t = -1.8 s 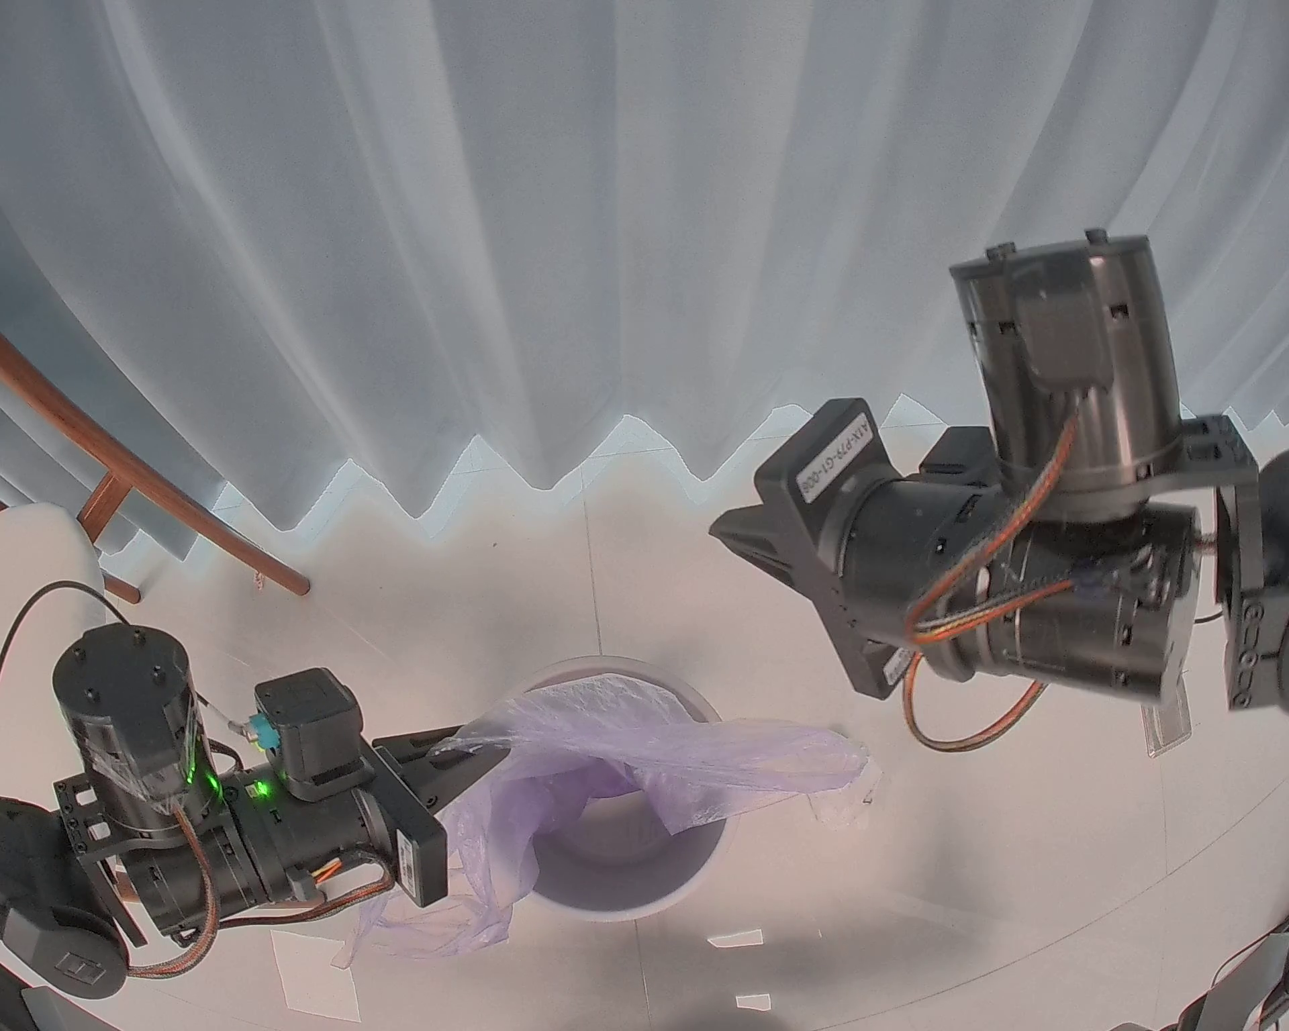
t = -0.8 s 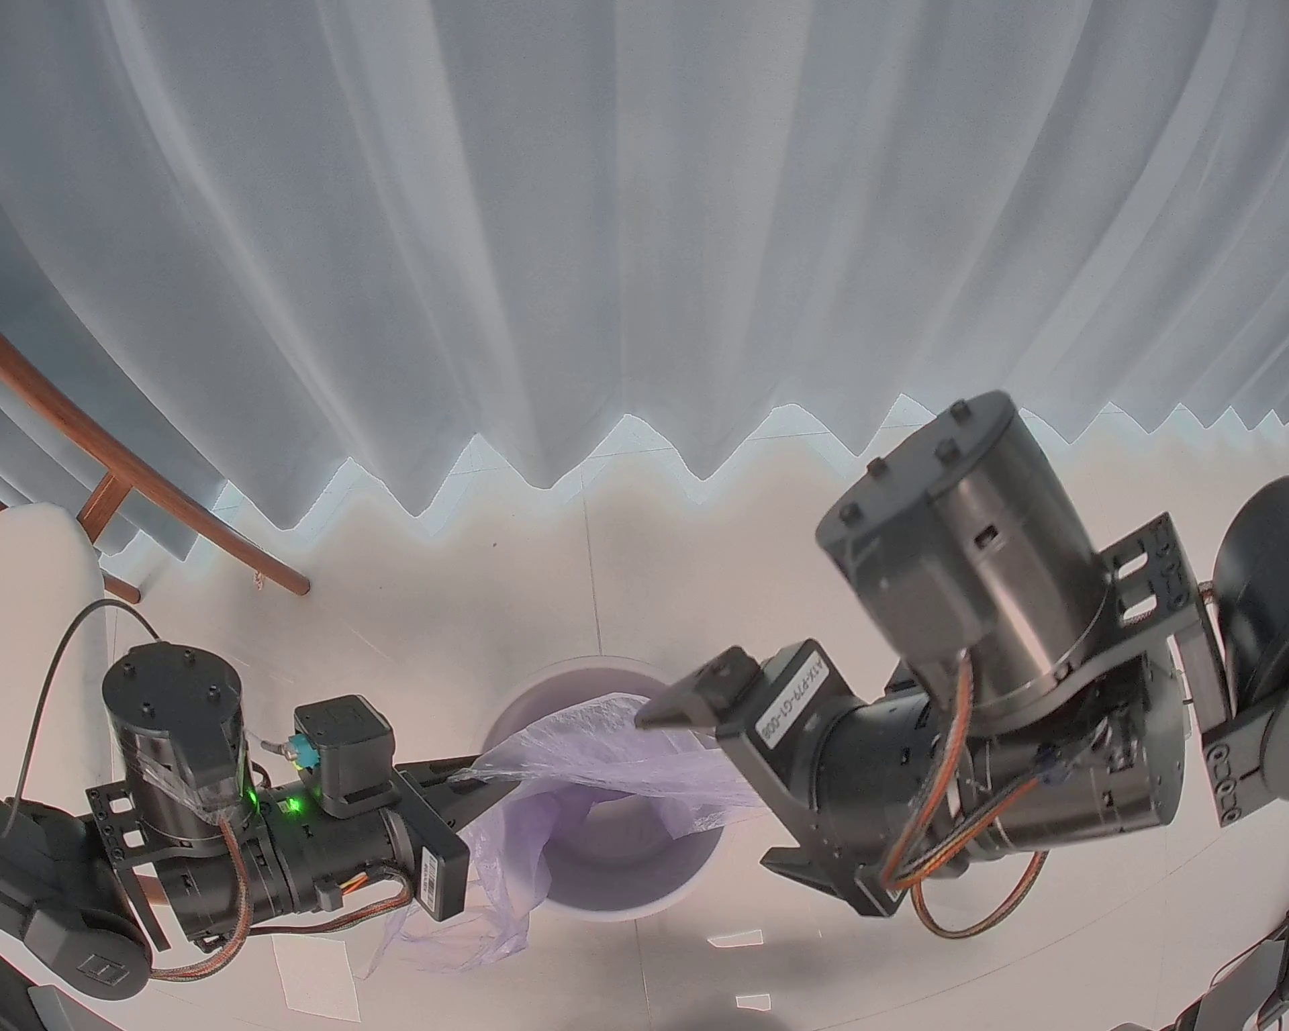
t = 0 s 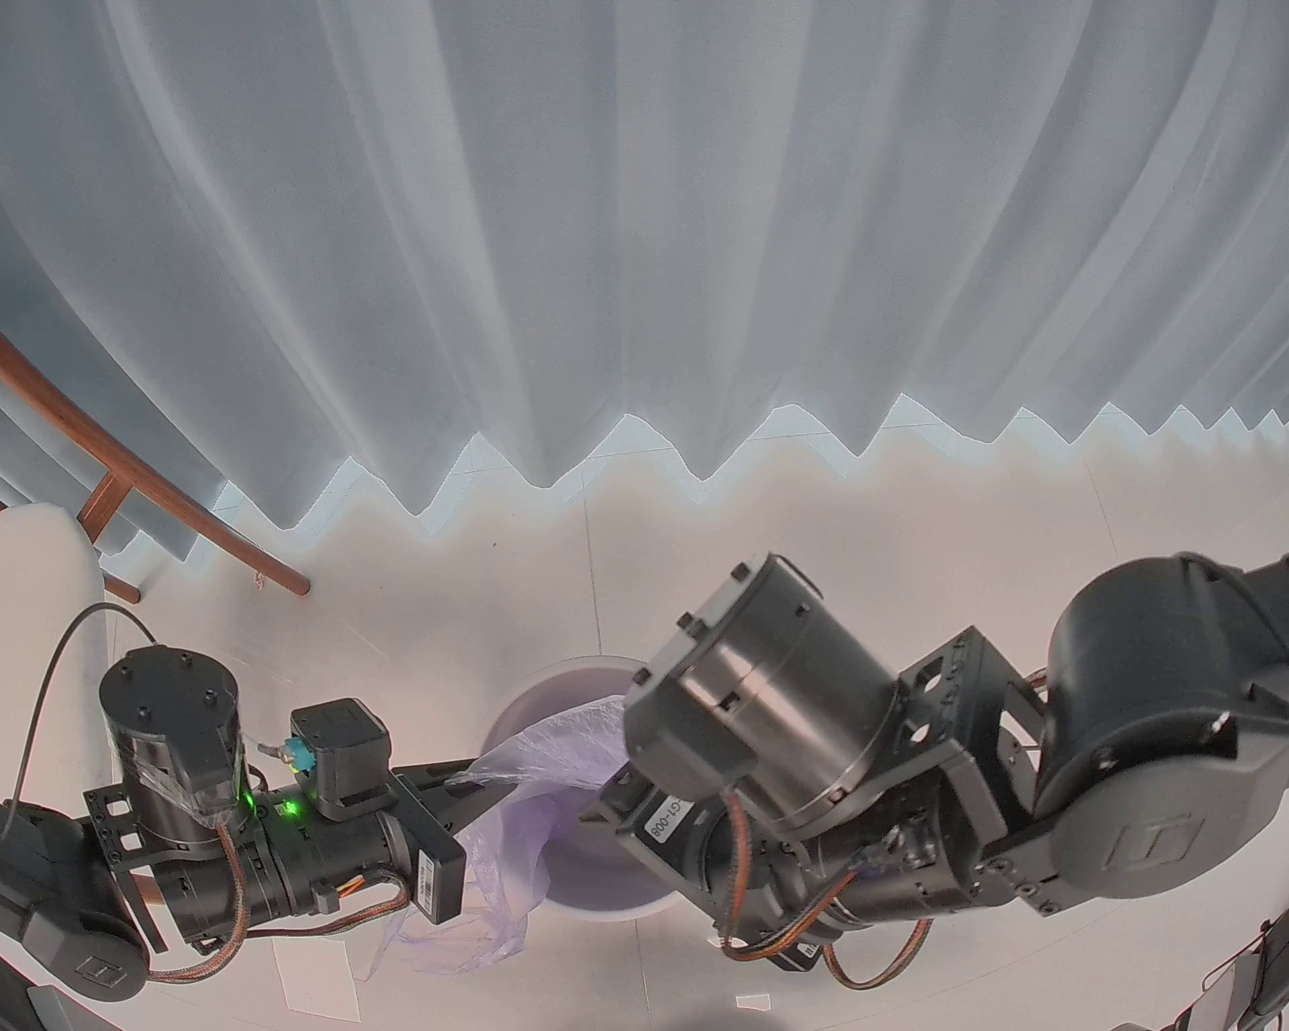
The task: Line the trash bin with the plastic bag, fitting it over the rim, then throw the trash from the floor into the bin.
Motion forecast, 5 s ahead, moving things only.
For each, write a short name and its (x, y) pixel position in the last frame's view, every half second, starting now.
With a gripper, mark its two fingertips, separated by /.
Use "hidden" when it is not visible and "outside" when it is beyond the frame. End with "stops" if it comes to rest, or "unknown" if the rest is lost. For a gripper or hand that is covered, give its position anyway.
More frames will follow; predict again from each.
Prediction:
robot's left gripper: (511, 769)/(518, 774) (510, 768)/(517, 774) (511, 771)/(518, 777) (510, 770)/(516, 776) (503, 756)/(510, 762) stops
robot's right gripper: (592, 823)/(722, 927) (577, 756)/(697, 868) (605, 684)/(712, 808) (582, 739)/(698, 854) (574, 816)/(699, 912) (624, 801)/(739, 888) (716, 812)/(828, 885) (775, 841)/(892, 869) (848, 804)/(946, 815) (856, 797)/(952, 809) (817, 834)/(917, 836)

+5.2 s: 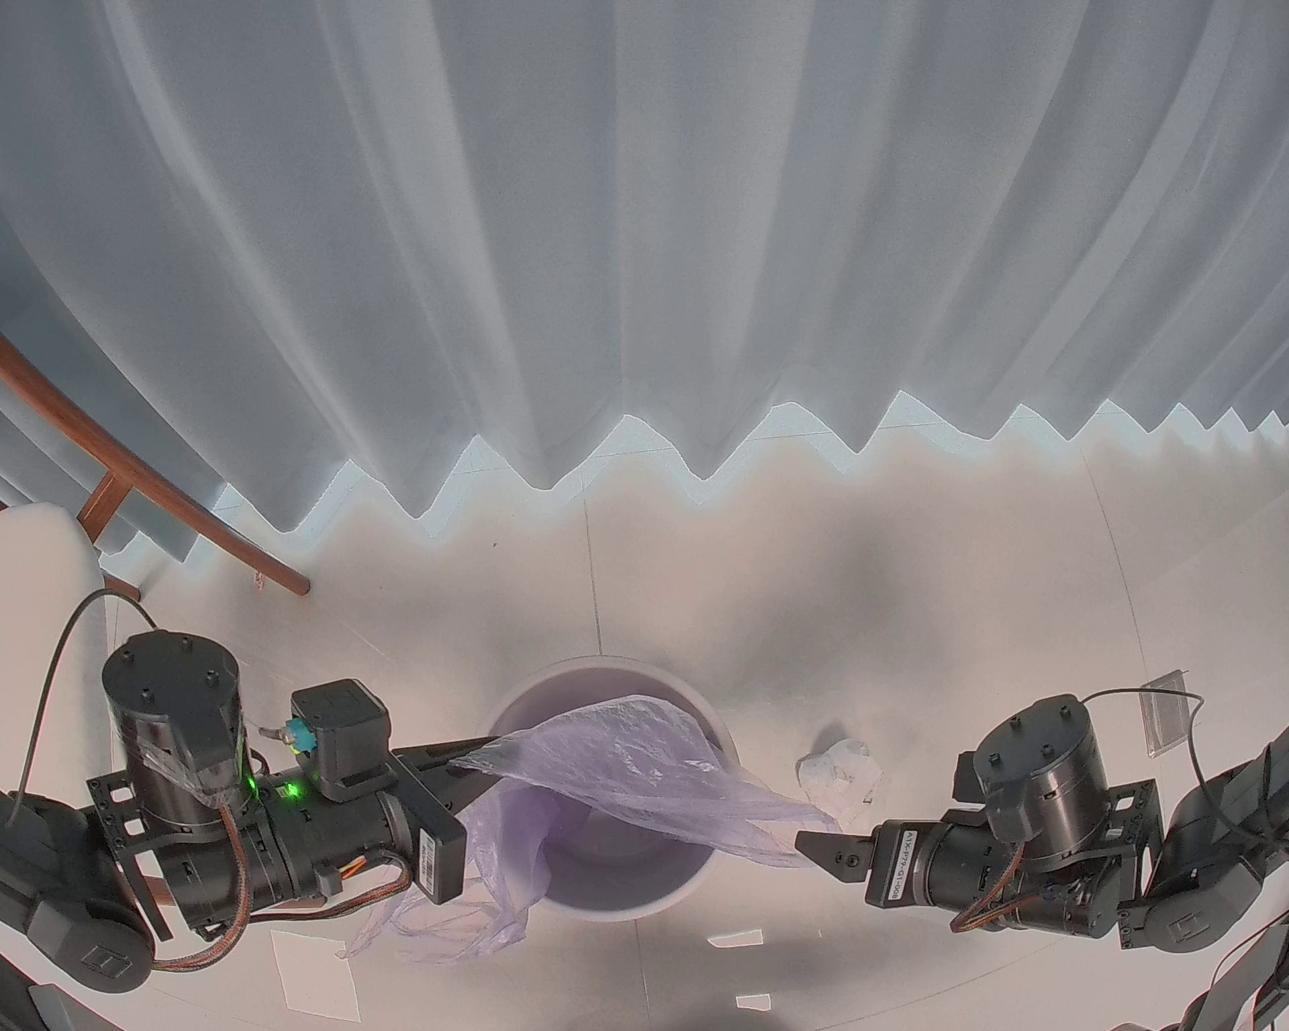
purple plastic bag: (588, 812) (588, 810) (586, 806) (586, 804) (600, 798) (618, 798) (628, 812) (624, 826) (621, 832) (617, 827) (612, 822)
robot's left gripper: (510, 749)/(517, 755) (513, 747)/(519, 752) (513, 743)/(519, 749) (512, 746)/(519, 751) (515, 748)/(522, 754) (554, 772)/(565, 782) (487, 767)/(594, 867) (352, 825)/(452, 931) (356, 861)/(444, 968) (343, 861)/(430, 947) (334, 884)/(423, 983)
robot's right gripper: (805, 843)/(907, 843) (765, 835)/(868, 838) (735, 815)/(838, 825) (753, 791)/(813, 802) (798, 775)/(804, 776) (850, 741)/(856, 742) (883, 753)/(889, 755) (887, 757)/(893, 759) (883, 759)/(889, 760) (874, 769)/(880, 770) (871, 779)/(877, 780)

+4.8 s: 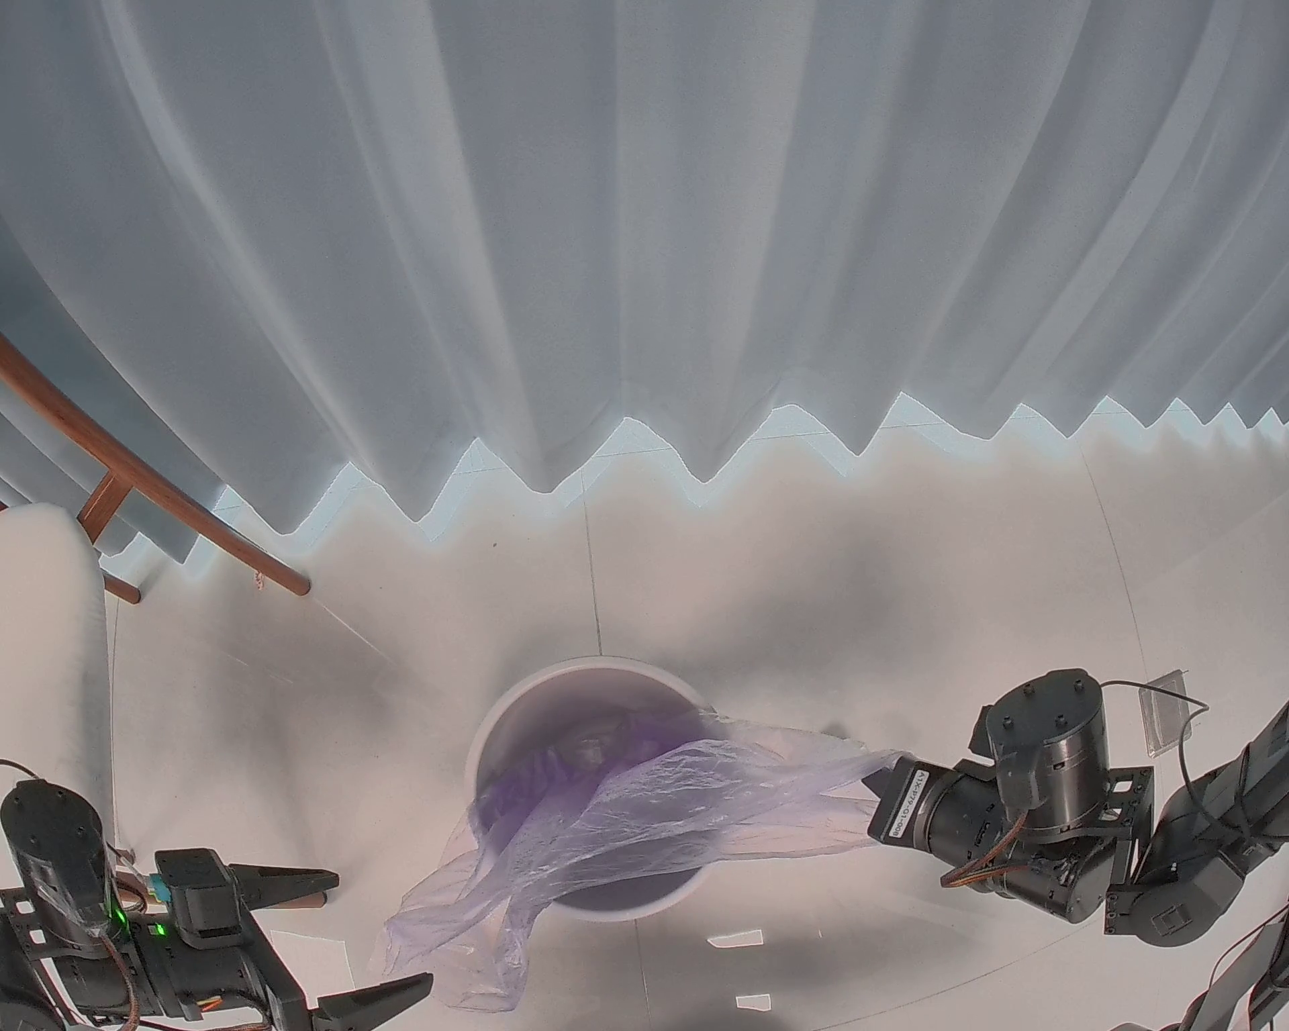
purple plastic bag: (614, 824) (608, 820) (606, 816) (606, 814) (608, 818) (615, 828) (610, 815) (587, 787) (574, 791) (607, 793) (623, 758)
robot's left gripper: (340, 882)/(428, 981) (333, 895)/(420, 993) (359, 895)/(440, 996) (387, 860)/(470, 954) (433, 860)/(459, 886) (438, 854)/(442, 857) (439, 781)/(443, 782) (512, 769)/(516, 769) (492, 784)/(497, 784) (537, 792)/(542, 792) (455, 735)/(459, 734)
robot's right gripper: (871, 777)/(877, 778) (866, 774)/(872, 776) (854, 773)/(860, 774) (850, 770)/(856, 771) (855, 772)/(861, 774) (880, 789)/(885, 790) (838, 725)/(843, 729) (751, 716)/(756, 719) (673, 740)/(678, 743) (802, 747)/(808, 747) (872, 685)/(878, 686)

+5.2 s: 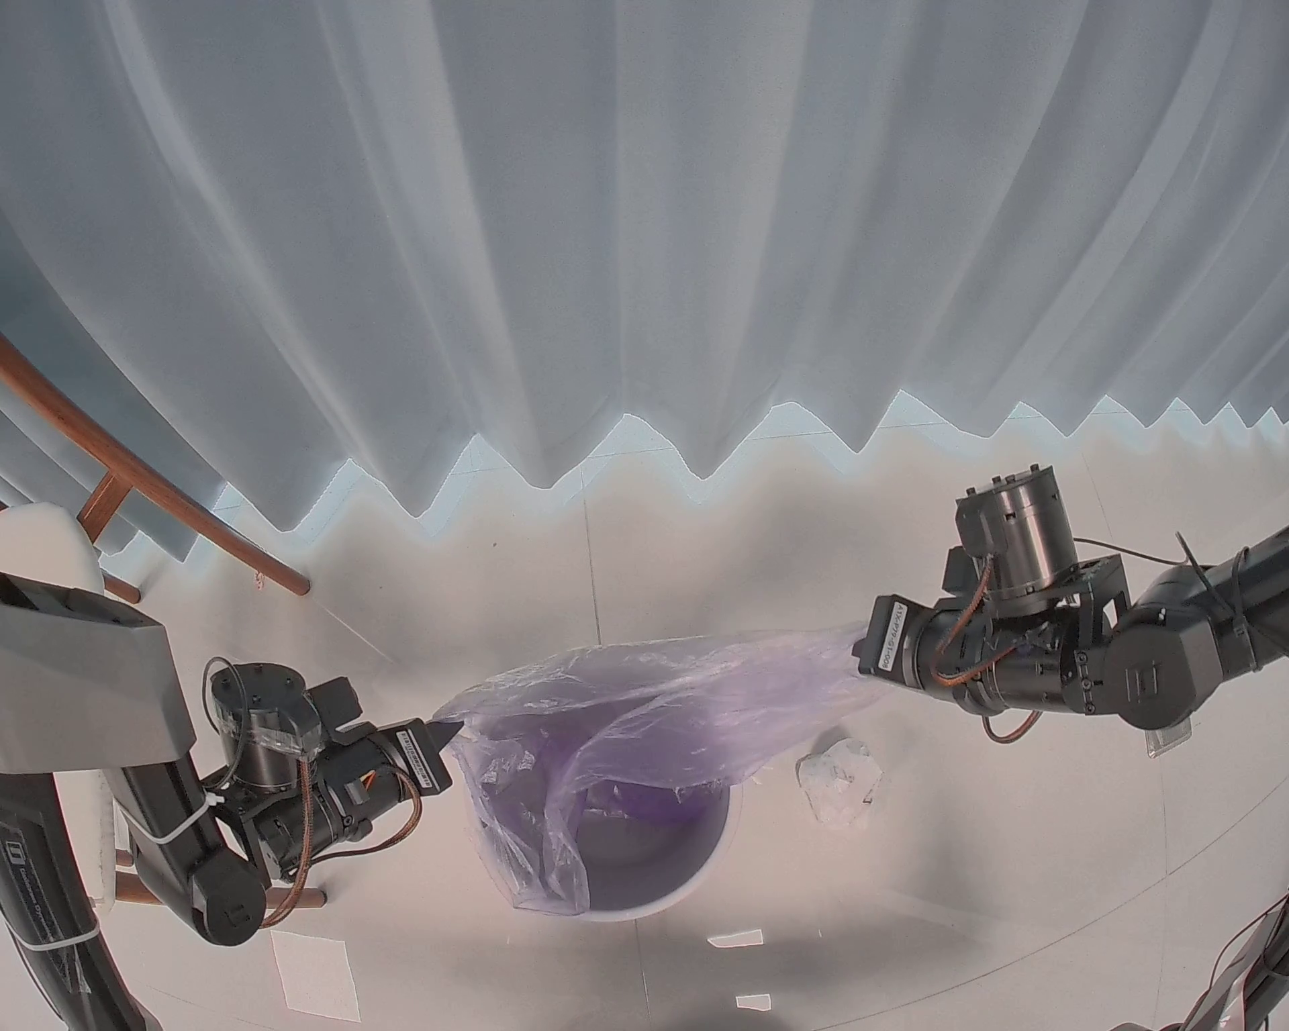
purple plastic bag: (620, 737) (610, 727) (599, 717) (589, 709) (586, 712) (585, 715) (585, 716) (585, 715) (587, 717) (593, 722) (600, 727)
robot's left gripper: (455, 724)/(459, 723) (431, 676)/(435, 675) (423, 682)/(427, 680) (427, 694)/(430, 692) (402, 686)/(449, 658) (379, 706)/(443, 666) (397, 717)/(462, 682) (422, 784)/(494, 761) (412, 842)/(493, 820) (471, 840)/(532, 822) (492, 832)/(496, 831)
robot's right gripper: (861, 652)/(867, 654) (813, 587)/(819, 589) (787, 605)/(793, 607) (759, 619)/(765, 621) (712, 597)/(805, 645) (696, 623)/(796, 687) (652, 645)/(758, 707) (690, 655)/(708, 666) (699, 658)/(705, 662) (705, 660)/(711, 664) (757, 700)/(763, 703)

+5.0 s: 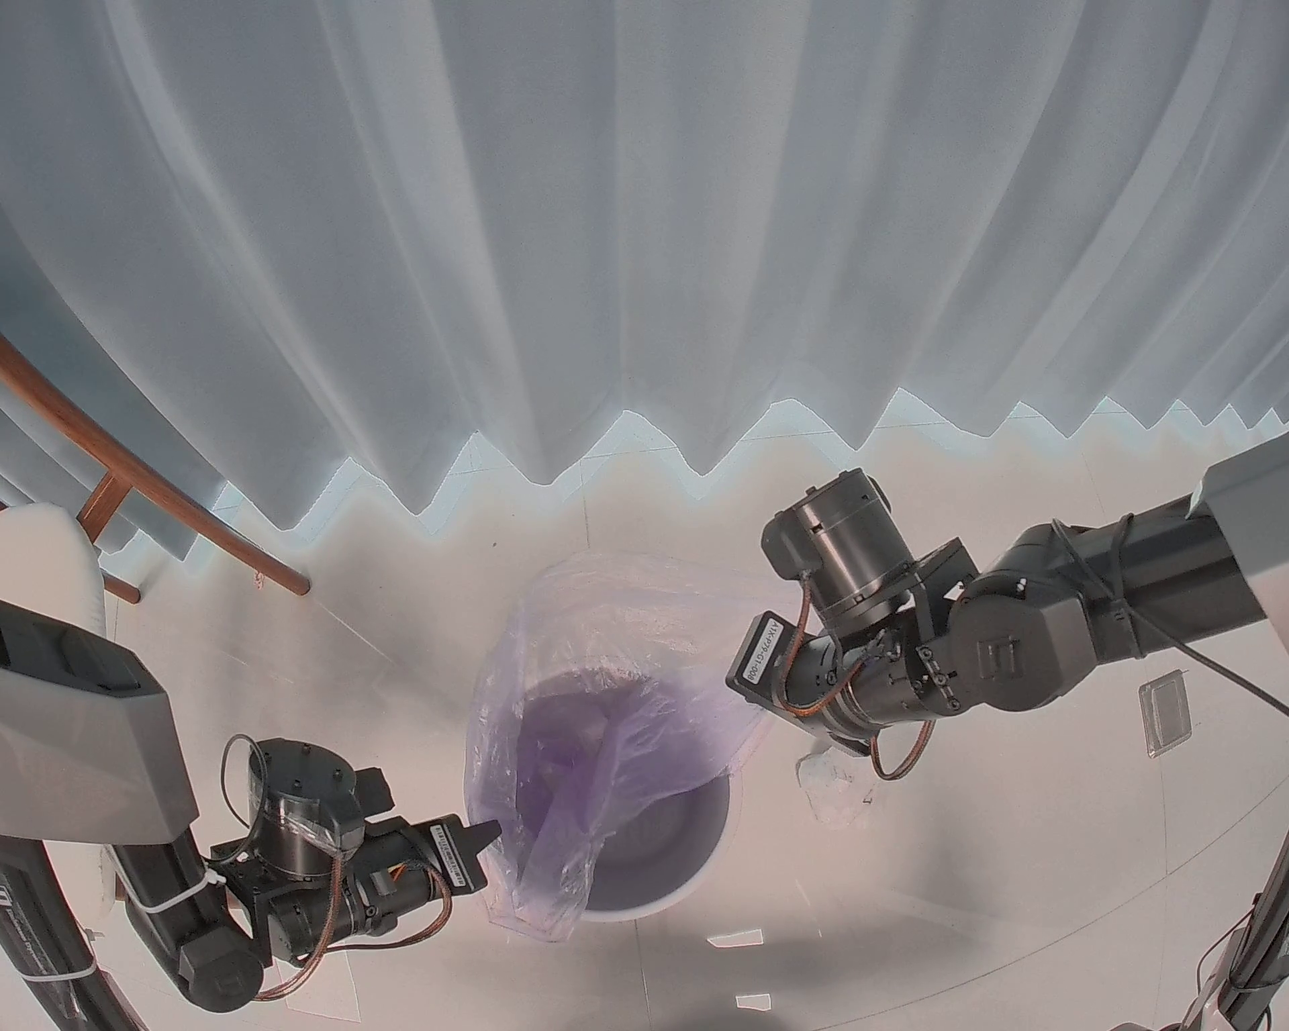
purple plastic bag: (600, 727) (609, 796) (606, 827) (613, 853) (621, 855) (622, 852) (621, 849) (622, 844) stops
robot's left gripper: (492, 832)/(496, 831) (458, 870)/(463, 872) (439, 864)/(444, 867) (407, 851)/(412, 853) (399, 845)/(404, 848) (395, 847)/(399, 850) (394, 824)/(398, 826) (372, 799)/(415, 821) (337, 734)/(430, 775) (363, 720)/(457, 774) (395, 736)/(489, 801)
robot's right gripper: (757, 700)/(763, 703) (774, 793)/(780, 796) (758, 895)/(765, 896) (780, 948)/(787, 948) (788, 951)/(795, 951) (781, 937)/(801, 937) (758, 921)/(870, 934) (755, 905)/(869, 919) (730, 877)/(847, 882) (746, 782)/(857, 777) (755, 804)/(858, 784)

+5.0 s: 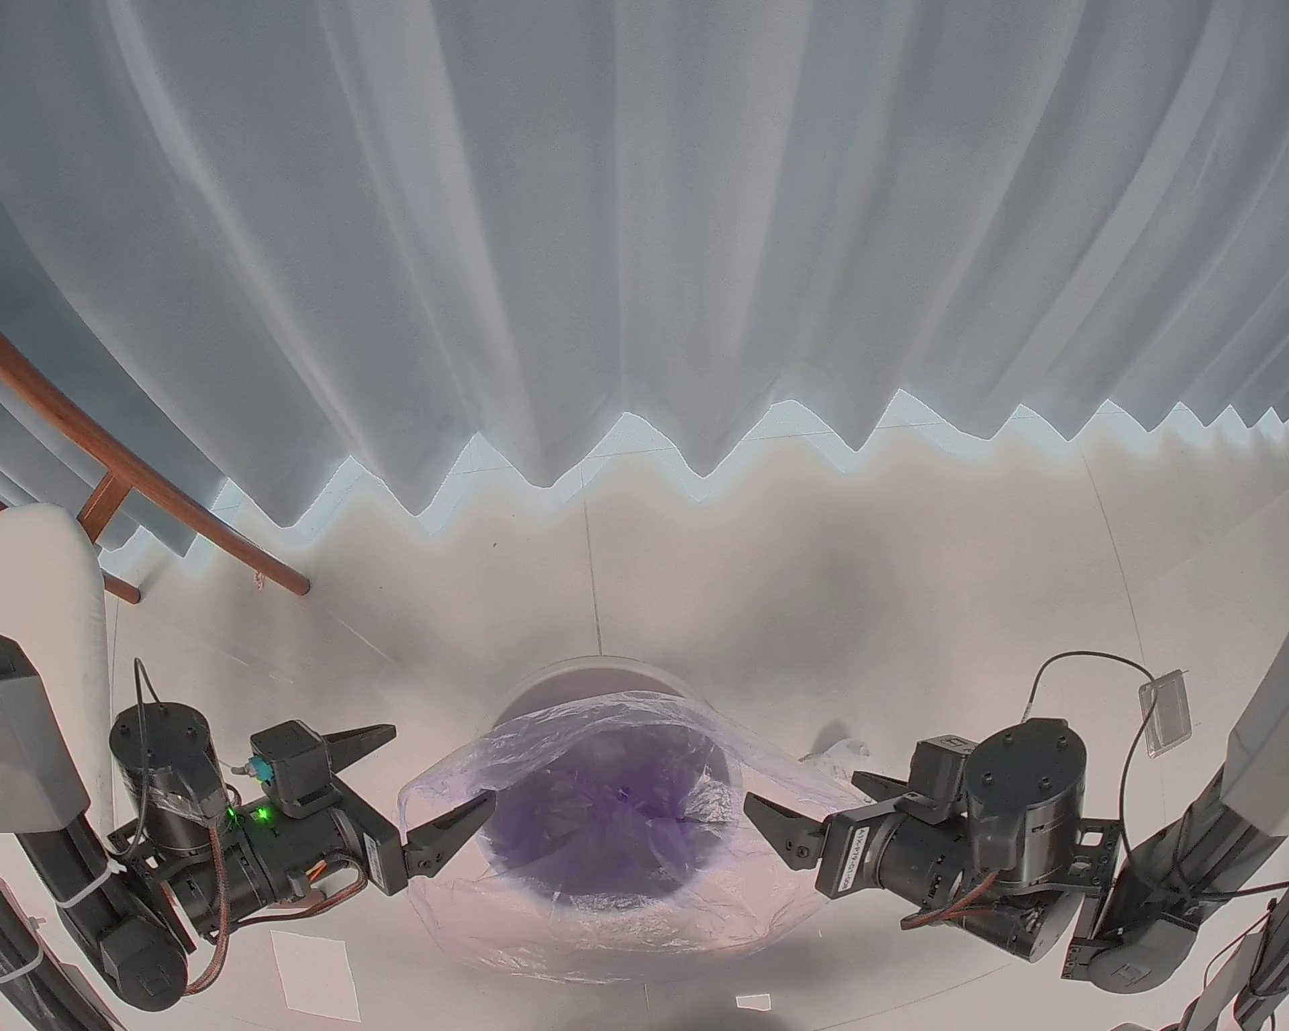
purple plastic bag: (620, 836) (620, 836) (622, 832) (622, 832) (626, 824) (633, 793) (636, 772) (633, 765) (630, 757) (630, 765) (628, 771)
robot's left gripper: (395, 736)/(489, 801) (414, 742)/(507, 808) (432, 731)/(524, 793) (458, 744)/(512, 779) (478, 747)/(483, 750) (478, 696)/(482, 696) (465, 677)/(469, 675) (459, 676)/(463, 675) (456, 689)/(459, 688) (455, 704)/(458, 702) (444, 704)/(447, 703)
robot's right gripper: (755, 804)/(858, 784) (732, 763)/(835, 752) (726, 743)/(827, 734) (723, 745)/(815, 736) (753, 718)/(759, 718) (734, 633)/(740, 634) (734, 609)/(739, 611) (716, 601)/(721, 603) (704, 606)/(710, 608) (704, 627)/(709, 629) (703, 642)/(708, 644)

